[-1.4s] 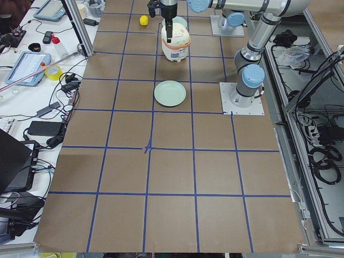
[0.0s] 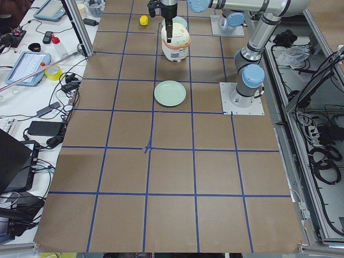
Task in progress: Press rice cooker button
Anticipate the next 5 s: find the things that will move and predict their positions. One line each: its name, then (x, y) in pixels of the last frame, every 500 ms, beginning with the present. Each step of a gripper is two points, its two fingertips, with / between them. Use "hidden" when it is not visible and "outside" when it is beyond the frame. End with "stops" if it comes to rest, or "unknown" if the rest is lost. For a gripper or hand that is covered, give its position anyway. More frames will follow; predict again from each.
right gripper: outside outside outside (169, 18)/(169, 17) (169, 22)/(169, 21) (170, 27)/(170, 26) (170, 30)/(170, 29) (170, 31)/(170, 30) (170, 32)/(170, 31) (170, 30)/(170, 29) (170, 28)/(170, 27)

